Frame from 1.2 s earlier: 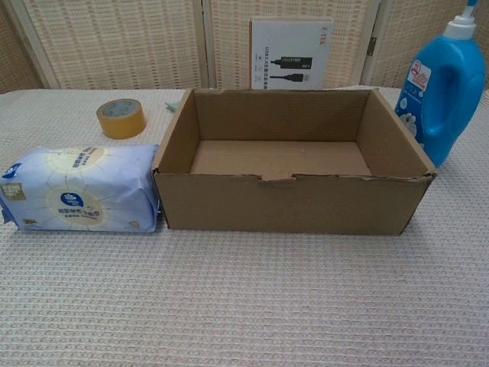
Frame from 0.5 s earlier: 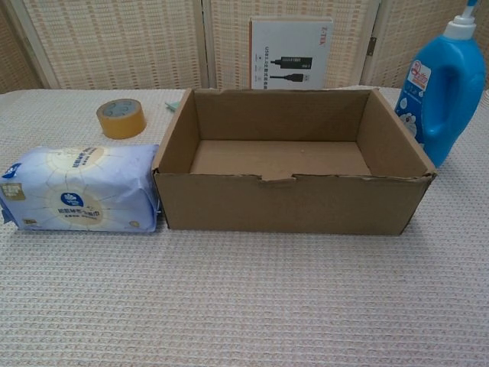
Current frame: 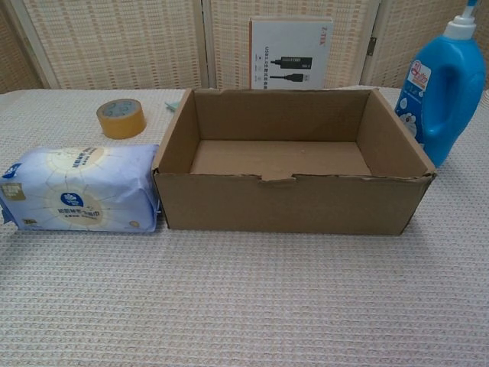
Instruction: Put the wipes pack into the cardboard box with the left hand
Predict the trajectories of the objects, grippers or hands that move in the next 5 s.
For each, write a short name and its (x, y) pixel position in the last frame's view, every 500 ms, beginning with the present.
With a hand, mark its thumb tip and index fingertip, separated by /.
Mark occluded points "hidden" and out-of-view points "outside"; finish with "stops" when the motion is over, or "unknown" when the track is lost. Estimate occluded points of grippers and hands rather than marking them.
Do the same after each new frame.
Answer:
light purple wipes pack: (81, 188) (81, 188) (81, 188) (80, 188) (74, 189) (55, 116) (160, 39) (297, 40) (323, 87) (317, 126) (316, 139)
left robot hand: outside (27, 193)/(64, 109) (67, 202)/(107, 127) (79, 212)/(121, 145) (75, 207)/(110, 147) (51, 132)/(85, 73) (160, 46)/(184, 12) (288, 53)/(310, 0) (312, 70)/(342, 0) (235, 38)/(266, 0) outside

